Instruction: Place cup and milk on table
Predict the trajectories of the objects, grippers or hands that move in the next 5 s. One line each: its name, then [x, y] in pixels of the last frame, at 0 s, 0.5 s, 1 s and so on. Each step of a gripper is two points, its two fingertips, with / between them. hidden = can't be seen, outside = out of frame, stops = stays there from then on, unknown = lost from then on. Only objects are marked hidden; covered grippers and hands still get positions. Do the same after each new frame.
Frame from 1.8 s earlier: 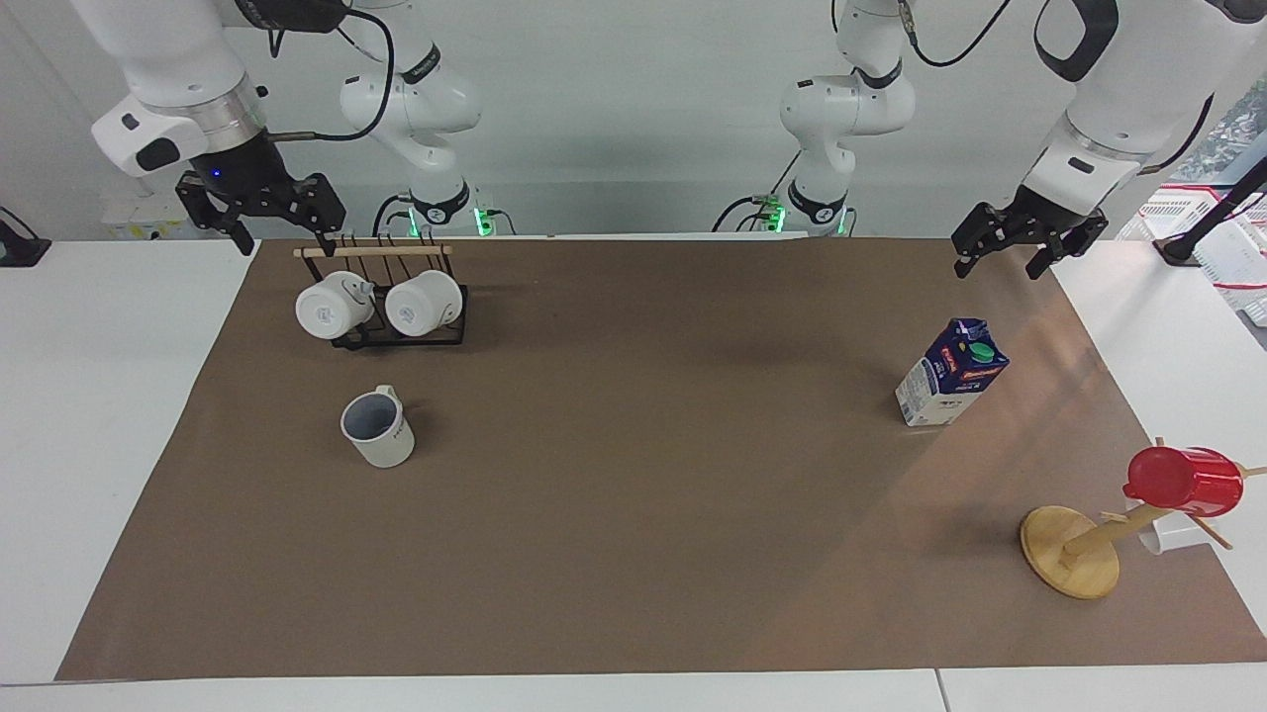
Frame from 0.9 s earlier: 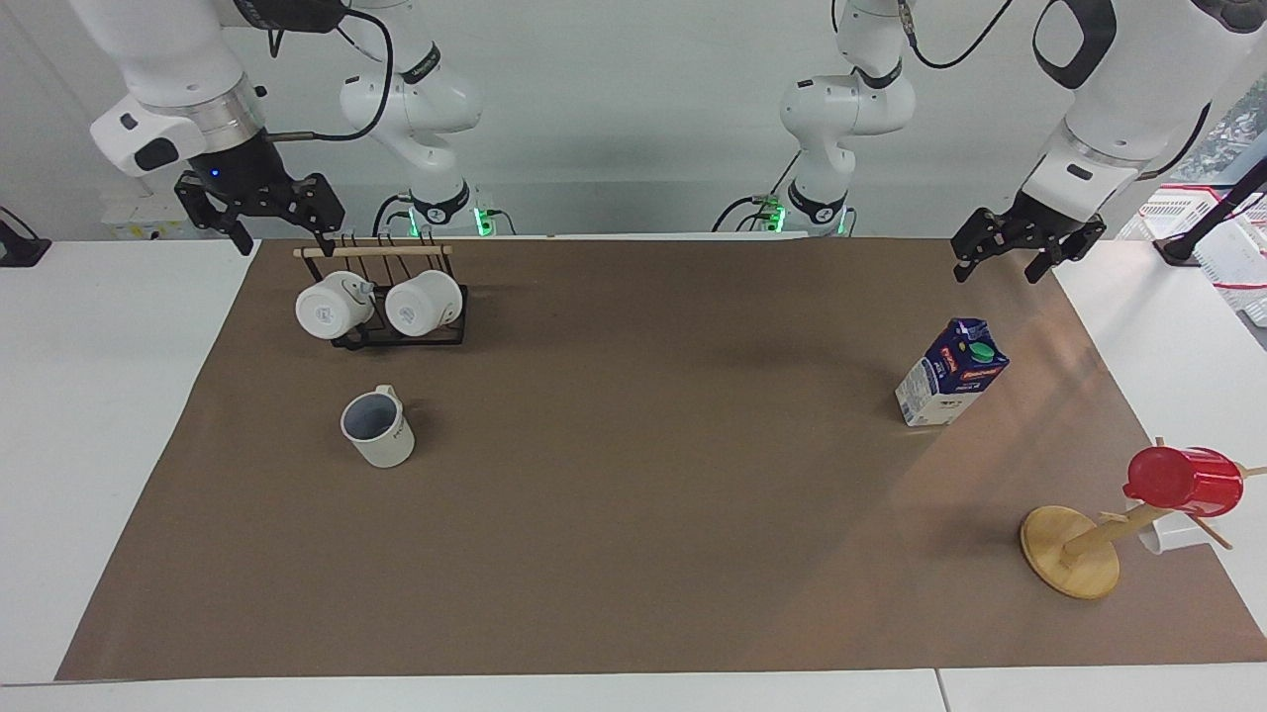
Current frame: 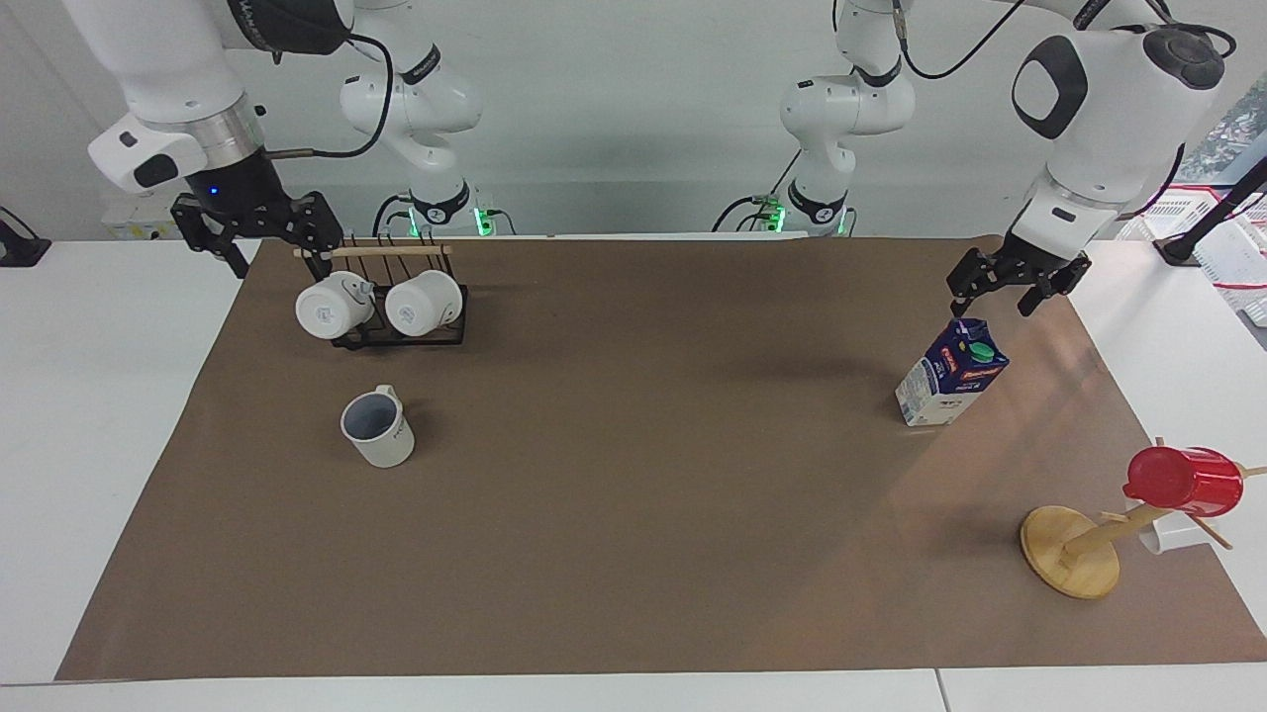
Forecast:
white mug with dark interior: [378, 427] [378, 427] [378, 427] [378, 427] [378, 427] [383, 414] [479, 404] [549, 402] [573, 400] stops
blue and white milk carton: [950, 374] [950, 374] [950, 374] [950, 376] [954, 377] [960, 359] [975, 334] [980, 326] [964, 330] [876, 354] [755, 380]
robot's left gripper: [961, 315]/[1023, 312] [960, 344]/[1018, 340] [946, 355]/[1000, 349] [952, 360]/[997, 355] [965, 364]/[987, 360] [971, 338]/[995, 335] [991, 308]/[1016, 305] [995, 303]/[1021, 300] [985, 304]/[1012, 302] [884, 331]/[910, 327] [743, 361]/[767, 355]
robot's right gripper: [246, 273]/[324, 273] [258, 400]/[329, 382] [299, 436]/[360, 413] [319, 441]/[368, 421] [335, 441]/[367, 428] [346, 425]/[349, 424] [448, 416]/[451, 415] [540, 407]/[543, 406] [547, 407]/[550, 406] [556, 409]/[558, 408] [521, 416]/[560, 402]

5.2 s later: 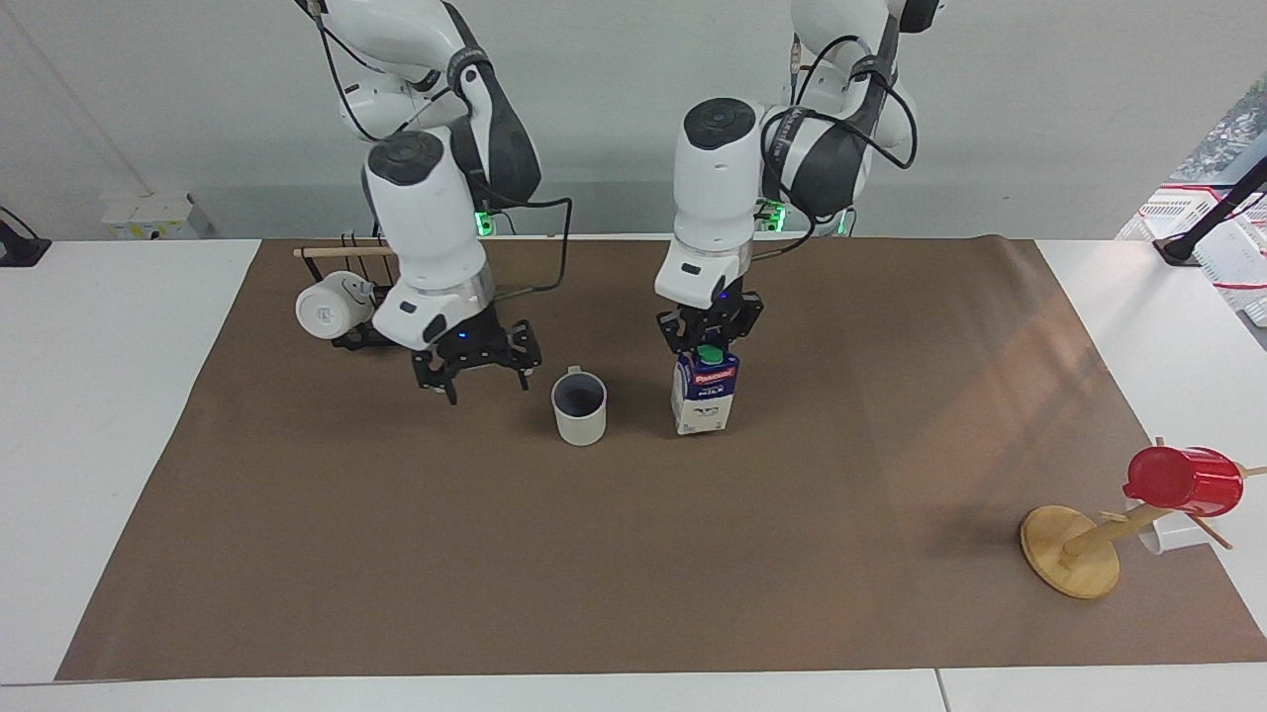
blue and white milk carton: [705, 386] [651, 384] stops
robot's left gripper: [692, 366]/[717, 360] [639, 364]/[663, 359] [635, 370]/[659, 365] [641, 373]/[665, 368] [624, 370]/[683, 358] [708, 342]/[769, 328] [860, 339]/[922, 329] [945, 322]/[1007, 316] [976, 281]/[1040, 275] [973, 276]/[1036, 270] [966, 272]/[1028, 266]
robot's right gripper: [455, 399]/[520, 387] [288, 320]/[360, 324] [228, 257]/[301, 265] [231, 258]/[304, 265] [238, 259]/[311, 265] [249, 260]/[324, 263] stops

